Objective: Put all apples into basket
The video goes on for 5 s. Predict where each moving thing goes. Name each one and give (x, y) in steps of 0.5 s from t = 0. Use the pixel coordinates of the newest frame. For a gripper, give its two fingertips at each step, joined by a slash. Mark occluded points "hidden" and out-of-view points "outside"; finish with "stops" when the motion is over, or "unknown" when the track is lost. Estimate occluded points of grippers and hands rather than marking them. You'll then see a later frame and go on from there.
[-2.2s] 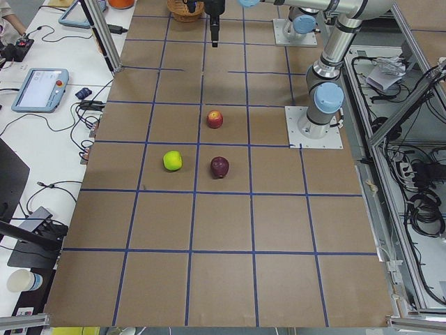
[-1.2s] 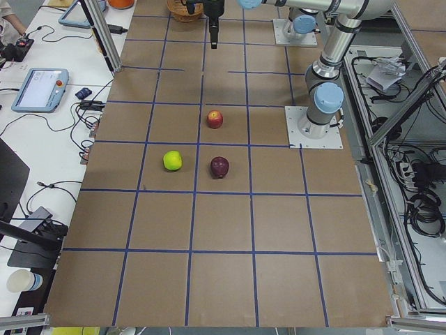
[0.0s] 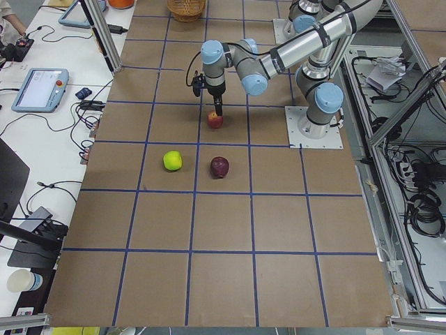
red-yellow apple: (215, 119) (215, 119) (215, 119) (214, 117) (213, 114) (211, 101) (208, 82) (206, 66) stops
robot's left gripper: (220, 116)/(218, 101) (214, 121)/(212, 106) (211, 128)/(209, 113) (216, 129)/(213, 115) (214, 122)/(211, 110) (202, 80)/(198, 69) (207, 73)/(202, 64) (208, 73)/(203, 62) (202, 74)/(197, 61) (205, 107)/(204, 92) (226, 156)/(228, 137)
robot's right gripper: outside outside outside outside outside outside outside outside outside (206, 23)/(214, 15) (199, 48)/(209, 41)

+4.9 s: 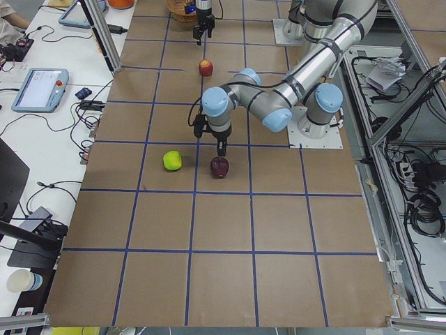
red-yellow apple: (206, 68) (206, 68) (206, 68) (204, 63) (198, 45) (194, 24) (193, 3) (191, 1) stops
dark red apple: (220, 167) (220, 167) (220, 167) (220, 167) (220, 167) (220, 166) (220, 165) (220, 164) (219, 159) (214, 143) (209, 127)
robot's left gripper: (224, 152)/(225, 133) (233, 171)/(234, 151) (225, 179)/(225, 159) (221, 177)/(221, 158) (220, 177)/(219, 158) (218, 176)/(217, 157) (215, 172)/(215, 152) (216, 172)/(217, 153) (218, 172)/(218, 153) (220, 173)/(220, 155) (211, 150)/(211, 133)
robot's right gripper: (200, 46)/(209, 39) (200, 63)/(210, 56) (200, 71)/(210, 64) (200, 72)/(209, 65) (195, 60)/(203, 54) (190, 26)/(196, 20) (192, 3)/outside outside (189, 0)/outside (189, 5)/outside (188, 5)/outside

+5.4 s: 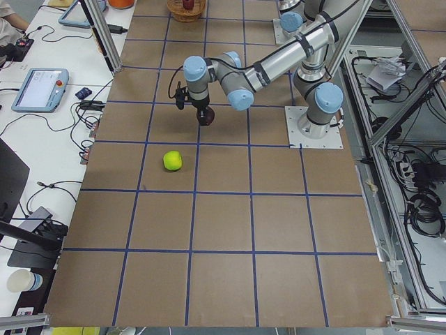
dark red apple: (206, 116) (204, 92) (202, 68) (201, 64) (200, 65) (200, 66) (200, 66) (200, 66) (200, 66) (200, 66) (197, 60)
robot's left gripper: (201, 115)/(199, 100) (198, 79)/(193, 66) (202, 70)/(196, 58) (200, 70)/(195, 57) (187, 74)/(184, 59) (185, 105)/(184, 89) (185, 152)/(187, 134) (175, 171)/(178, 152) (171, 169)/(172, 151) stops
robot's right gripper: outside outside (190, 9)/outside (192, 17)/(196, 8) (190, 20)/(197, 12) (187, 33)/(199, 26) (189, 50)/(202, 45) (189, 61)/(203, 57) (191, 65)/(205, 61) (193, 70)/(207, 65) (194, 71)/(207, 66)

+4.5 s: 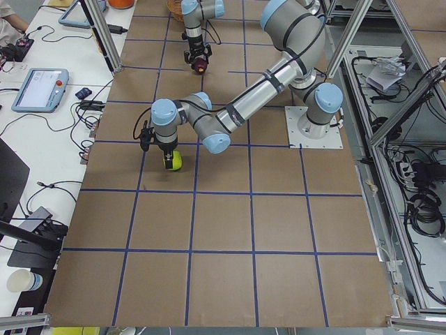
dark red apple: (200, 66) (197, 59) (193, 34) hidden hidden hidden hidden hidden hidden hidden hidden
green apple: (172, 161) (172, 162) (171, 163) (173, 145) (175, 110) (178, 77) (185, 70) (193, 63) (192, 60) stops
robot's left gripper: (170, 167)/(170, 149) (172, 170)/(171, 152) (171, 171)/(171, 153) (167, 170)/(167, 155) (168, 139)/(168, 124) (176, 85)/(174, 73) (189, 69)/(185, 58) (191, 68)/(188, 56) (182, 55)/(180, 42) (184, 62)/(185, 47) (191, 58)/(191, 43)
robot's right gripper: (194, 70)/(207, 65) (194, 70)/(207, 66) (185, 42)/(198, 38) (189, 9)/(198, 4) outside outside outside outside outside outside (179, 18)/(185, 9)

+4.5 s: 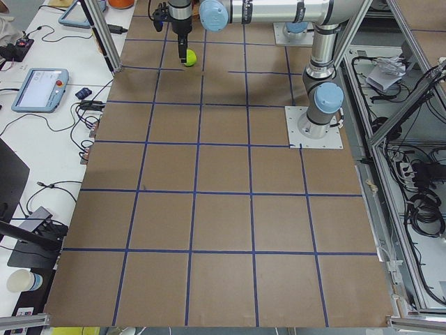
green apple: (189, 58) (189, 59) (189, 60) (190, 60) (190, 60) (190, 60) (190, 60) (189, 53) (188, 33) (186, 14) (186, 2)
robot's left gripper: (185, 63)/(185, 47) (192, 57)/(192, 42) (202, 54)/(202, 40) (208, 51)/(207, 37) (218, 53)/(217, 39) (219, 54)/(217, 39) (221, 58)/(219, 43) (220, 59)/(218, 44) (218, 57)/(216, 42) (217, 59)/(216, 44) (215, 60)/(214, 46)
robot's right gripper: outside (179, 18)/(185, 10) (173, 34)/(184, 28) (173, 47)/(186, 42) (176, 55)/(189, 50) (179, 60)/(192, 54) (182, 64)/(195, 58) (183, 66)/(195, 61) (175, 46)/(186, 41) (178, 15)/(186, 9) (183, 5)/outside

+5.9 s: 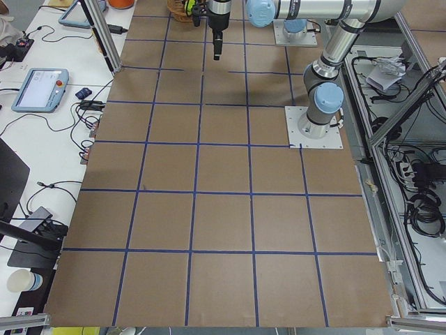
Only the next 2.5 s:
robot's left gripper: (216, 60)/(215, 46) (214, 62)/(213, 48) (209, 62)/(208, 48) (205, 63)/(204, 49) (203, 66)/(203, 51) (204, 67)/(203, 52)
robot's right gripper: (185, 6)/outside outside outside outside outside outside

